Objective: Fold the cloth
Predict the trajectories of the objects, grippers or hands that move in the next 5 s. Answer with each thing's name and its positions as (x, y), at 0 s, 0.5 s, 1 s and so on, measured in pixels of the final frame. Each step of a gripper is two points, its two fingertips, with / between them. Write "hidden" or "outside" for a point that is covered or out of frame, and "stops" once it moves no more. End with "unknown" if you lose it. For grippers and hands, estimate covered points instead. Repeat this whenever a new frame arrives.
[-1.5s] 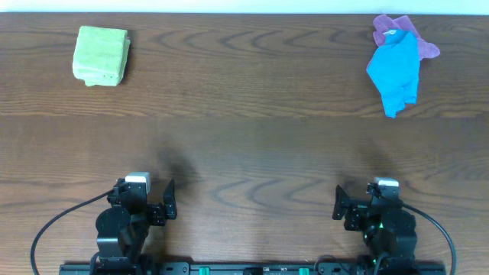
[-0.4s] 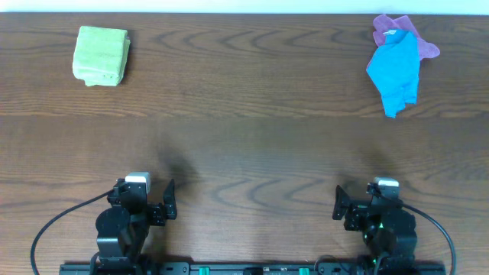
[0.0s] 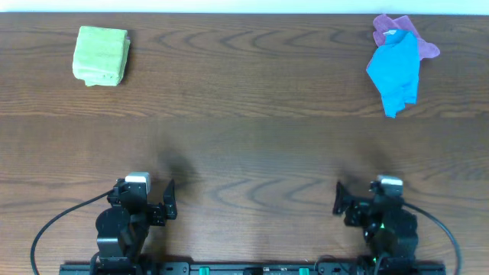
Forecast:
blue cloth: (395, 70) (395, 70) (395, 70) (393, 70) (387, 71) (382, 71) (323, 92) (183, 144) stops
robot's right gripper: (340, 180)/(377, 185) (376, 144)/(391, 160) (370, 99)/(390, 121) (384, 69)/(411, 89) (378, 86)/(405, 100) (388, 96)/(388, 96) (310, 58)/(310, 58) (250, 84)/(285, 84) (237, 131)/(257, 125) (211, 149)/(226, 141) (210, 145)/(225, 138)

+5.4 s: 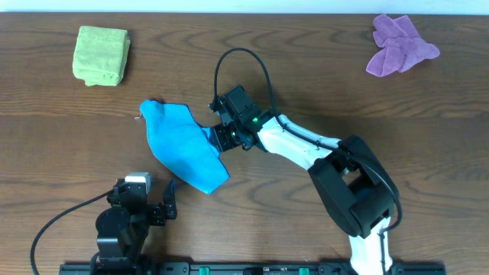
blue cloth: (183, 144) (200, 133) (236, 111) (224, 121) (216, 128) (216, 128) (219, 128) (245, 127) (295, 122) stops
robot's left gripper: (135, 180)/(172, 182) (135, 180)/(172, 182) (135, 180)/(172, 182) (135, 180)/(172, 182) (135, 180)/(172, 182) (135, 180)/(172, 182) (135, 180)/(172, 182) (135, 180)/(172, 182) (135, 180)/(172, 182) (137, 175)/(173, 177) (177, 169)/(199, 178)
robot's right gripper: (210, 140)/(222, 136) (215, 134)/(215, 134) (285, 62)/(285, 62) (227, 68)/(227, 68) (231, 87)/(267, 70) (252, 124)/(252, 124) (242, 132)/(242, 132) (292, 128)/(292, 128) (324, 125)/(324, 125) (331, 109)/(352, 112) (355, 192)/(386, 191)

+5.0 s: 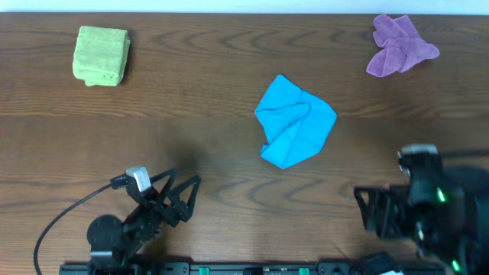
blue cloth: (295, 122) (295, 122) (295, 122) (295, 122) (295, 122) (295, 122) (294, 122) (288, 122) (280, 126) stops
robot's left gripper: (177, 169)/(199, 178) (204, 167)/(222, 185) (233, 142)/(261, 156) (269, 99)/(298, 117) (284, 111)/(311, 130) (283, 118)/(302, 131) (290, 125)/(291, 126) (240, 117)/(244, 118) (209, 128)/(243, 126) (217, 127)/(240, 127) (237, 121)/(241, 121)
robot's right gripper: (355, 192)/(386, 191) (355, 215)/(385, 210) (354, 212)/(383, 207) (360, 205)/(389, 201) (360, 205)/(390, 200) (360, 206)/(390, 201) (360, 206)/(390, 201) (361, 206)/(390, 201) (361, 202)/(392, 196) (359, 199)/(390, 194) (359, 198)/(390, 193)

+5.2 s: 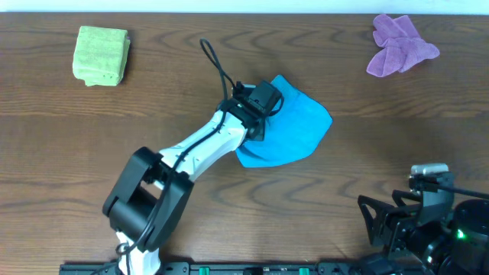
blue cloth: (280, 126) (280, 126) (259, 125) (259, 125) (259, 125) (259, 125) (259, 125) (258, 125) stops
robot's left gripper: (228, 124)/(252, 127) (239, 132)/(239, 132) (183, 129)/(184, 128) (169, 133)/(204, 124) (181, 126)/(216, 119) (184, 141)/(214, 139) (193, 135)/(218, 132) (195, 134)/(218, 131) (199, 135)/(212, 134) stops
robot's right gripper: (359, 198)/(390, 193) (359, 198)/(390, 193) (358, 192)/(388, 187) (341, 171)/(362, 168) (309, 140)/(309, 140) (315, 136)/(315, 136) (314, 138)/(314, 138) stops

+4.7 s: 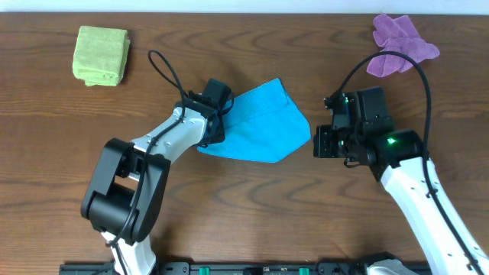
blue cloth: (255, 126) (255, 126) (255, 126) (255, 126) (255, 126) (255, 126) (255, 126) (243, 126) (227, 132) (219, 138) (219, 138)
robot's left gripper: (195, 136)/(212, 134) (196, 133)/(212, 131) (195, 131)/(206, 130) (195, 129)/(209, 127) (197, 130)/(206, 129) (201, 132)/(205, 131) (202, 133)/(203, 133) (198, 118)/(199, 117) (193, 112)/(195, 112) (201, 115)/(201, 115) (168, 127)/(202, 122)
robot's right gripper: (315, 139)/(315, 139) (315, 140)/(315, 140) (315, 140)/(315, 140) (315, 140)/(315, 140) (315, 140)/(315, 140) (315, 139)/(315, 139) (315, 139)/(315, 139) (307, 138)/(307, 138) (302, 140)/(302, 140) (299, 145)/(299, 145) (263, 142)/(277, 140)

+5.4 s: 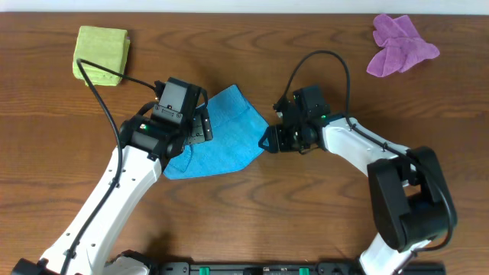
blue cloth: (219, 138) (218, 137) (306, 95) (328, 89) (279, 119) (279, 119) (279, 119) (278, 117) (262, 127) (247, 141) (248, 145)
robot's left gripper: (167, 128)/(202, 123) (167, 128)/(202, 123) (143, 136)/(176, 125) (139, 135)/(171, 121) (127, 134)/(159, 116) (127, 135)/(160, 117) (127, 136)/(160, 118) stops
robot's right gripper: (260, 144)/(273, 143) (260, 138)/(260, 138) (324, 74)/(324, 74) (232, 109)/(265, 95) (272, 111)/(298, 104) (265, 141)/(280, 137) (259, 141)/(274, 134) (270, 140)/(270, 140) (237, 74)/(237, 74) (242, 92)/(274, 82) (273, 93)/(291, 89)

